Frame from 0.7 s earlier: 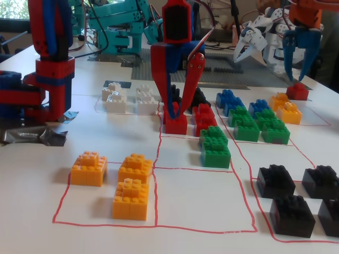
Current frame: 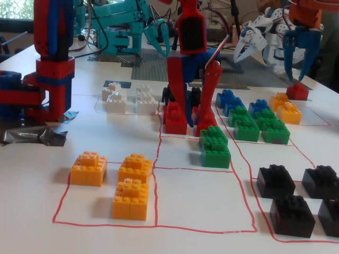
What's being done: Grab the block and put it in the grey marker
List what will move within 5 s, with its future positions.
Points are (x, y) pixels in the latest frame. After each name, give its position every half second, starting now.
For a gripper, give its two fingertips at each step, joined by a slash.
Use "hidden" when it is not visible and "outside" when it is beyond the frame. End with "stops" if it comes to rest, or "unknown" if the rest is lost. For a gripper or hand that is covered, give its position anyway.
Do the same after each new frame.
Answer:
green toy block: (216, 153) (216, 153) (216, 153) (216, 153) (215, 153) (210, 145) (204, 107) (179, 53) (128, 44) (116, 63) (118, 79)
red and blue gripper: (191, 127)/(198, 128) (191, 135)/(214, 135) (191, 143)/(230, 143) (192, 150)/(237, 151) (193, 155)/(232, 157) (194, 149)/(226, 151) (188, 110)/(220, 112) (168, 55)/(188, 51) (131, 45)/(123, 46) (118, 64)/(113, 68) (120, 78)/(116, 83)

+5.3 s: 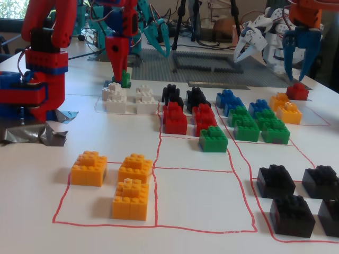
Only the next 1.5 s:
red and blue gripper: (123, 78)/(118, 84) (126, 63)/(120, 67) (166, 52)/(167, 51) (195, 71)/(200, 69)

